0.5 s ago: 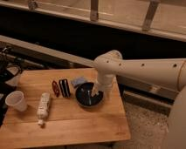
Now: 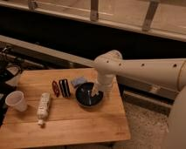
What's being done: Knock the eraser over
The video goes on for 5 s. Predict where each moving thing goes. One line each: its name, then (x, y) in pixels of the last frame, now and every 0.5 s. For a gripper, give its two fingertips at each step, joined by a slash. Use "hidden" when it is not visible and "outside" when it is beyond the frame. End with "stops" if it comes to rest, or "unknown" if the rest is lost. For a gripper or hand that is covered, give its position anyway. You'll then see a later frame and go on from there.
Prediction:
robot's right gripper: (92, 95)/(109, 99) (92, 95)/(109, 99) (92, 95)/(109, 99) (93, 95)/(108, 99) (98, 96)/(101, 97) (96, 97)/(98, 97) (94, 99)/(96, 99) (92, 100)/(94, 100) (90, 102)/(92, 102) (89, 104)/(91, 104) (88, 104)/(90, 104)

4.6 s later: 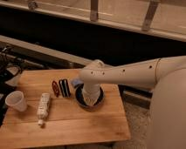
robot's right gripper: (89, 104)/(91, 104) (88, 104)/(89, 104) (87, 104)/(88, 104) (92, 90)/(93, 90) (95, 77)/(97, 77) (93, 80)/(95, 80) (93, 78)/(94, 79) (91, 79)/(93, 79) (90, 79)/(92, 79) (89, 79)/(91, 79) (88, 79)/(90, 80)

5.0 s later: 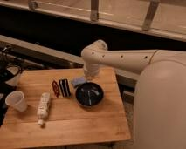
robot's right gripper: (88, 79)/(90, 80) (88, 80)/(89, 81) (87, 82)/(89, 82) (87, 82)/(89, 83) (83, 77)/(85, 77) (81, 76)/(82, 76) (81, 76)/(82, 76) stops

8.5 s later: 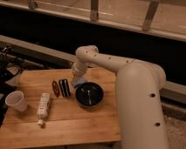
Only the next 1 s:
robot's right gripper: (71, 81)/(75, 81) (66, 85)/(74, 84) (66, 84)/(67, 84)

